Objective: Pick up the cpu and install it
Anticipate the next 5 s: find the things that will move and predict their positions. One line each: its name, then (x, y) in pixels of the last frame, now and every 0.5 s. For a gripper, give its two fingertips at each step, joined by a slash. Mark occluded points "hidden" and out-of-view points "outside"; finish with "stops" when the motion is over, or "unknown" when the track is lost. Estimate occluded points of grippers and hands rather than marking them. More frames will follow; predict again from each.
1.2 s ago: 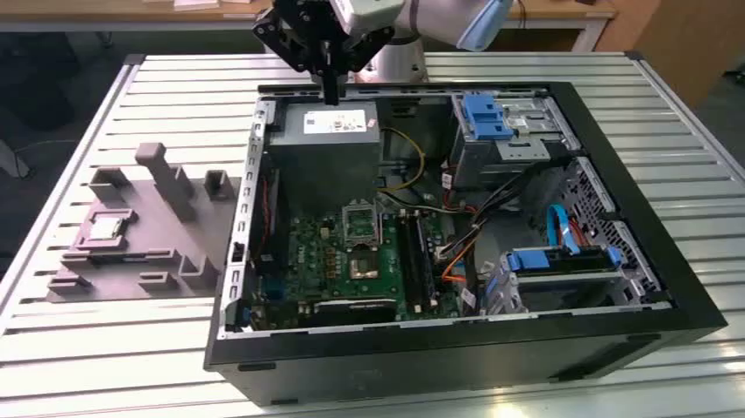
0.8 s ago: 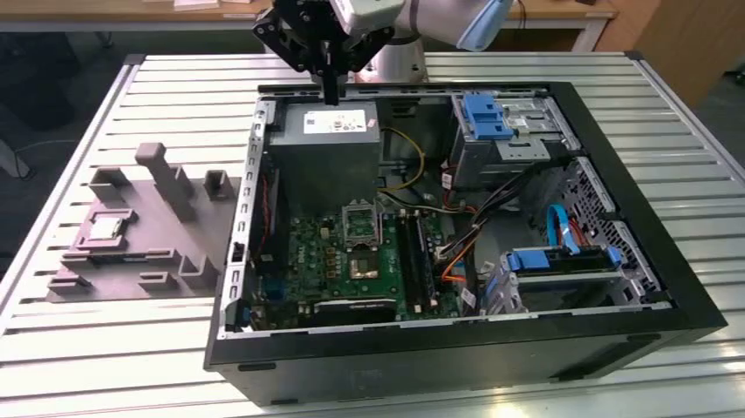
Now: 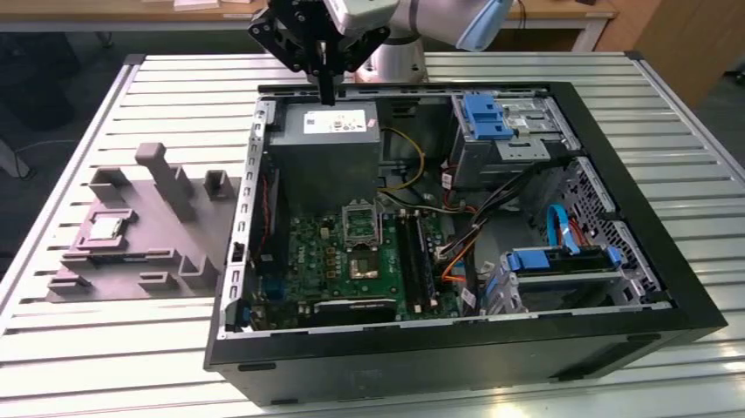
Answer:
gripper: (331, 105)/(331, 105) (328, 105)/(328, 105) (327, 105)/(326, 105) (325, 105)/(325, 105) (324, 106)/(323, 106) (322, 106)/(322, 106) (321, 106)/(321, 106) stops

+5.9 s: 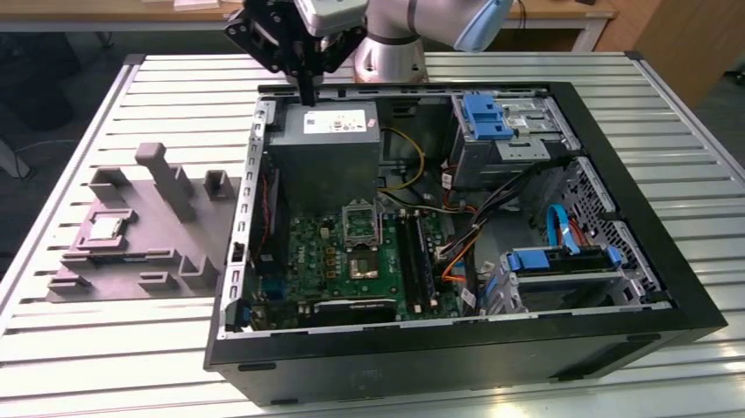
gripper: (312, 106)/(311, 106) (310, 106)/(309, 106) (308, 107)/(307, 107) (306, 107)/(305, 107) (304, 107)/(304, 107) (303, 107)/(302, 107) (301, 107)/(301, 107) stops

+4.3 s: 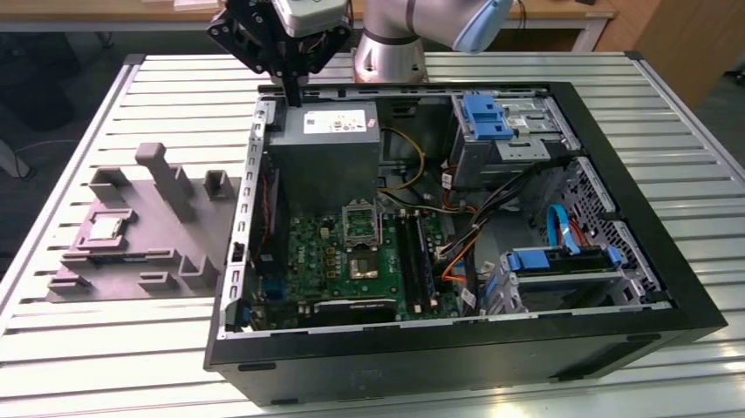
gripper: (298, 107)/(298, 107) (297, 107)/(296, 107) (296, 107)/(295, 107) (295, 108)/(294, 108) (293, 108)/(292, 108) (291, 108)/(290, 108) (288, 108)/(287, 108) stops

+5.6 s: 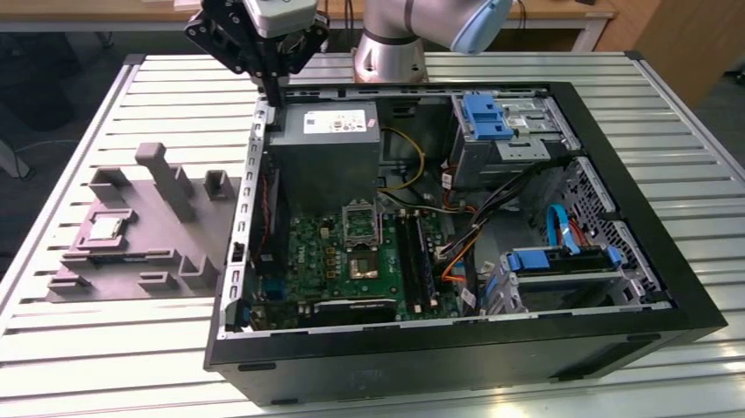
gripper: (280, 108)/(279, 108) (279, 108)/(278, 108) (278, 108)/(277, 108) (277, 108)/(276, 108) (277, 108)/(276, 108) (272, 109)/(272, 109) (269, 109)/(269, 109) (268, 109)/(267, 109) stops

